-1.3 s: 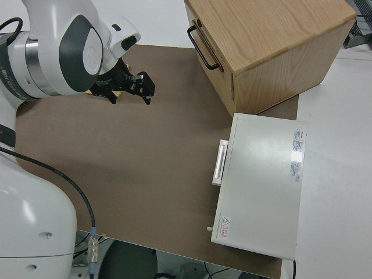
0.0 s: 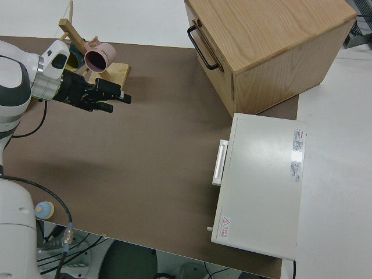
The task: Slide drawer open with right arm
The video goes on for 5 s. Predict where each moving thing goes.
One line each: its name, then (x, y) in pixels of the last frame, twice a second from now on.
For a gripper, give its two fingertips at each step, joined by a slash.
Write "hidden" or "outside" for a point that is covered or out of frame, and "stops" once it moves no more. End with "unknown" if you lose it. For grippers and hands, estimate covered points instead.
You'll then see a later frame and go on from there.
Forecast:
wooden drawer with black handle: (242, 35) (242, 35) (242, 35) (242, 35) (242, 35) (242, 35) (242, 35) (242, 35) (240, 36) (231, 41) (221, 46)
black robot gripper: (131, 100)/(112, 109) (133, 92)/(125, 108) (135, 83)/(135, 102) (138, 74)/(144, 95) (152, 64)/(159, 86) (166, 54)/(173, 77) (180, 47)/(187, 68) (191, 46)/(195, 60) (199, 45)/(201, 54) (188, 51)/(190, 58) (177, 57)/(179, 63)

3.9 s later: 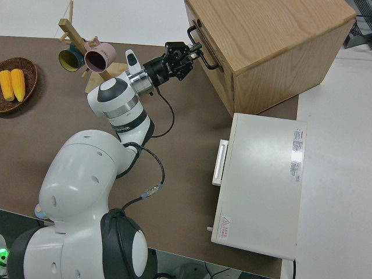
wooden drawer with black handle: (242, 35) (232, 40) (222, 45) (204, 54) (182, 66) (172, 71) stops
small green carton: hidden hidden (211, 62) (197, 69) (173, 81) (161, 87) stops
black robot gripper: (201, 45)/(202, 53) (189, 50)/(191, 58) (178, 56)/(180, 62) (159, 66)/(161, 72) (134, 78)/(136, 84) (123, 86)/(124, 92) (113, 85)/(118, 96) (103, 82)/(113, 100) (101, 83)/(106, 103) (102, 87)/(99, 106) (109, 93)/(96, 108)

